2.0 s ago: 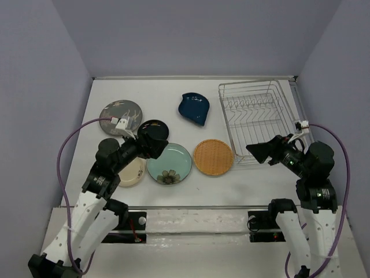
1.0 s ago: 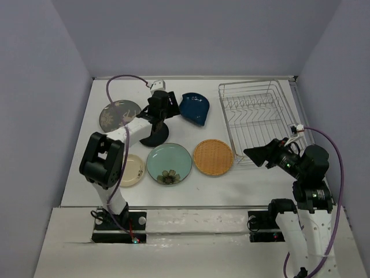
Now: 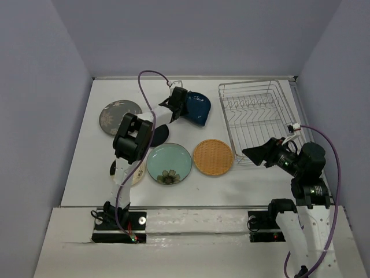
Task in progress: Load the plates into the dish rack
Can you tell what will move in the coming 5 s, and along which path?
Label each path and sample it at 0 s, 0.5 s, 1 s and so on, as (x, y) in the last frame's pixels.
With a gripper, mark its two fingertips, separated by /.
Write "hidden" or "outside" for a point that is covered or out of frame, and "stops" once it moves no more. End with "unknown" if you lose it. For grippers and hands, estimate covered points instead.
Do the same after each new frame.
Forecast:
dark blue leaf-shaped plate: (195, 108) (186, 114) (184, 111) (188, 126) (190, 133) (260, 90) (269, 91) (269, 91) (268, 97) (275, 100) (283, 97)
robot's left gripper: (181, 110)/(185, 110) (172, 111)/(172, 110) (166, 105)/(166, 105) (168, 123)/(168, 123) (164, 131)/(174, 133) (157, 145)/(169, 155) (161, 152)/(172, 166) (163, 154)/(172, 169) stops
robot's right gripper: (242, 149)/(250, 149) (241, 145)/(247, 145) (217, 134)/(226, 133) (190, 132)/(202, 130) (200, 127)/(203, 127) (270, 88)/(274, 89) (280, 79)/(284, 79) (287, 77)/(290, 76) (280, 88)/(283, 87) (286, 92)/(289, 91) (299, 89)/(302, 88)

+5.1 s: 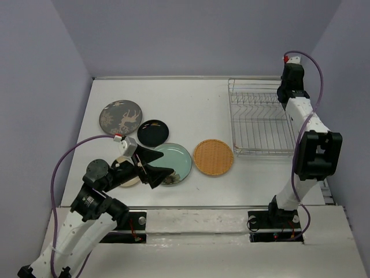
dark blue leaf-shaped plate: (285, 97) (283, 103) (280, 103) stops
green flower plate: (169, 164) (169, 164) (169, 164) (169, 164) (169, 164) (169, 164) (169, 164) (169, 164) (169, 162) (176, 152) (213, 100)
robot's left gripper: (164, 154)/(174, 168) (164, 153)/(174, 168) (164, 153)/(174, 166) (165, 152)/(176, 165) (163, 150)/(175, 161) (156, 146)/(169, 153) (154, 145)/(168, 152) stops
robot's right gripper: (300, 90)/(303, 89) (293, 94)/(296, 94) (283, 100)/(287, 99) (273, 103)/(289, 102) (278, 87)/(297, 92) (194, 138)/(196, 138) (178, 180)/(188, 184) (178, 172)/(183, 176) (181, 173)/(181, 173) (187, 159)/(188, 159) (233, 98)/(233, 98)

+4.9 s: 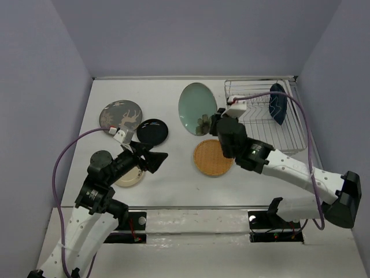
green flower plate: (198, 109) (283, 63) (276, 82) (277, 91) (272, 98) stops
orange woven plate: (213, 157) (213, 157) (213, 157) (213, 157) (213, 157) (213, 157) (213, 157) (214, 157) (214, 158) (204, 159) (197, 166)
robot's left gripper: (153, 145)/(167, 153) (153, 145)/(167, 154) (154, 146)/(167, 154) (155, 146)/(168, 154) (155, 147)/(169, 152) (159, 151)/(173, 150) (170, 162)/(185, 160) (186, 158)/(199, 157) (199, 153)/(201, 153) (187, 153)/(188, 153) (181, 156)/(182, 157)
robot's right gripper: (214, 114)/(215, 114) (292, 68)/(293, 69) (289, 80)/(289, 80) (290, 88)/(290, 88) (282, 97)/(283, 97) (274, 95)/(292, 99) (275, 89)/(295, 97) (257, 105)/(273, 111) (230, 128)/(243, 128) (208, 145)/(220, 138) (203, 152)/(211, 142)

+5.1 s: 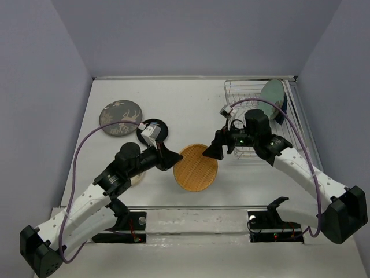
orange woven plate: (195, 168) (195, 158) (235, 103) (255, 93) (263, 96) (266, 100) stops
small cream plate: (128, 170) (128, 170) (128, 170) (128, 170) (128, 170) (128, 170) (128, 170) (128, 170) (128, 170) (134, 164) (184, 123)
robot's left gripper: (181, 155)/(182, 156) (171, 143)/(183, 149) (148, 142)/(166, 150) (150, 144)/(166, 153) (150, 144)/(166, 154) (150, 144)/(167, 153) (150, 144)/(167, 153) (126, 139)/(146, 142) (123, 139)/(144, 140) (123, 139)/(143, 141) (129, 140)/(148, 144)
robot's right gripper: (202, 154)/(210, 144) (198, 157)/(198, 156) (239, 101)/(239, 101) (271, 87)/(271, 87) (272, 93)/(272, 93) (268, 98)/(276, 98) (253, 86)/(270, 89) (177, 139)/(186, 138) (140, 162)/(147, 163) (144, 167)/(144, 167) (213, 104)/(214, 104)

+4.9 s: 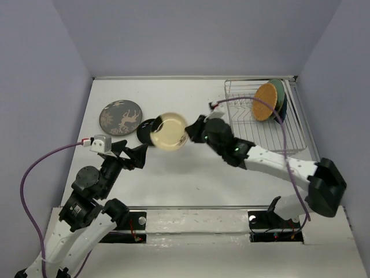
small cream plate: (169, 131) (251, 83) (253, 90) (255, 98) (256, 105) stops
small black plate: (153, 132) (153, 132) (153, 132) (153, 132) (153, 132) (153, 132) (153, 132) (157, 132) (161, 137) (161, 144) (161, 144)
robot's left gripper: (127, 140)/(146, 143) (131, 140)/(150, 144) (134, 140)/(153, 145) (136, 140)/(155, 145) (139, 138)/(157, 138) (141, 141)/(154, 133) (133, 145)/(142, 135) (143, 136)/(143, 136) (147, 137)/(147, 137) (150, 138)/(150, 138) (140, 153)/(149, 145)
robot's right gripper: (188, 127)/(188, 127) (268, 78)/(268, 78) (272, 83)/(272, 83) (271, 88)/(271, 88) (260, 91)/(274, 92) (206, 114)/(220, 112) (197, 133)/(210, 129) (193, 136)/(205, 131) (182, 144)/(198, 136) (181, 144)/(192, 137) (179, 145)/(188, 139)

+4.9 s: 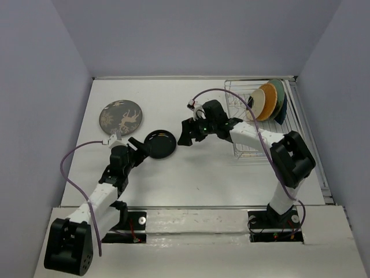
small black plate: (160, 144) (163, 142) (166, 138) (172, 141) (232, 95) (258, 85) (257, 95) (253, 95) (250, 101) (250, 105) (250, 105)
robot's left gripper: (140, 153)/(149, 145) (150, 149)/(151, 149) (151, 143)/(151, 143) (154, 146)/(157, 145) (142, 131)/(158, 136) (145, 137)/(161, 143) (144, 137)/(160, 143) (143, 137)/(160, 142) (143, 137)/(159, 141) (141, 138)/(157, 136) (130, 139)/(142, 128)
robot's right gripper: (178, 144)/(188, 138) (178, 145)/(187, 139) (181, 144)/(192, 138) (183, 141)/(183, 141) (248, 90)/(249, 90) (270, 89)/(271, 89) (267, 97)/(267, 97) (265, 93)/(266, 93) (262, 101)/(262, 101) (246, 103)/(261, 106) (234, 111)/(248, 114)

